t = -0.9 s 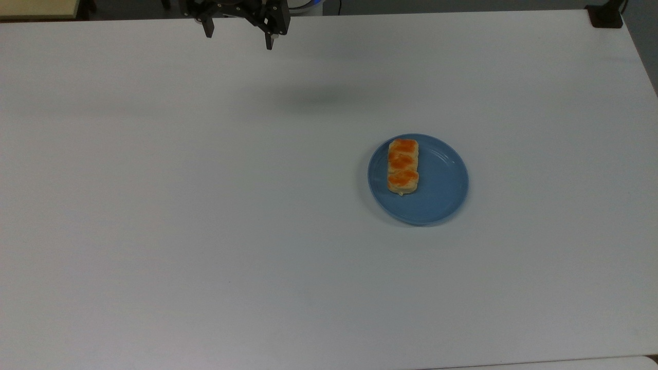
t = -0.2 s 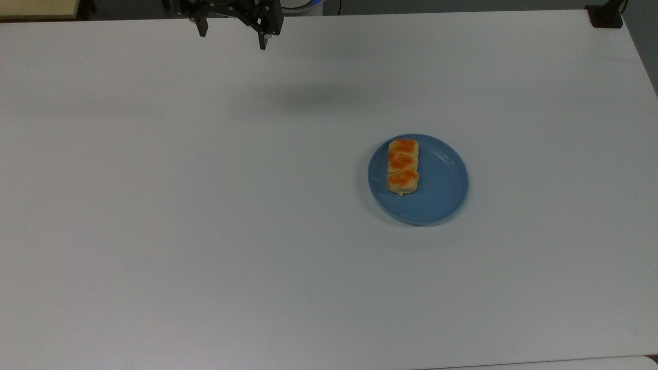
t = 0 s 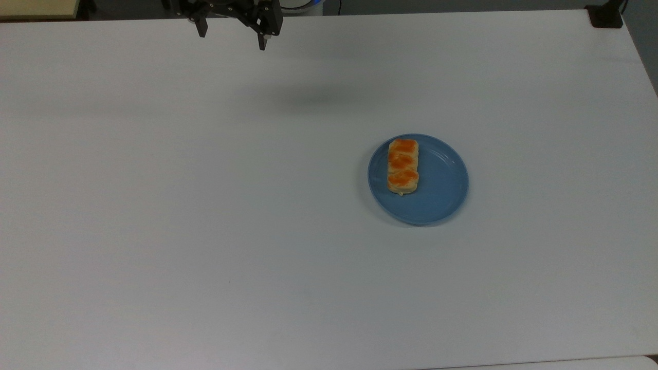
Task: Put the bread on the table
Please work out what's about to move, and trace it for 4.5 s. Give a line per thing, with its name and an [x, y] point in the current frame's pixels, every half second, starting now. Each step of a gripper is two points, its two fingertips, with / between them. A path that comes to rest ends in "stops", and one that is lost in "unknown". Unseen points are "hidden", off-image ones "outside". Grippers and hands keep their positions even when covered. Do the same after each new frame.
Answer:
golden bread roll: [403, 166] [403, 166] [403, 166] [403, 166] [403, 167] [390, 150] [342, 89] [361, 79] [374, 85] [377, 89]
gripper: [208, 33]/[262, 45] [250, 61]/[304, 68] [354, 122]/[403, 132] [385, 159]/[429, 168] [387, 166]/[419, 173] [395, 158]/[409, 161] [329, 88]/[345, 88] [344, 66]/[360, 64] [373, 90]/[391, 89] [364, 84]/[405, 82]

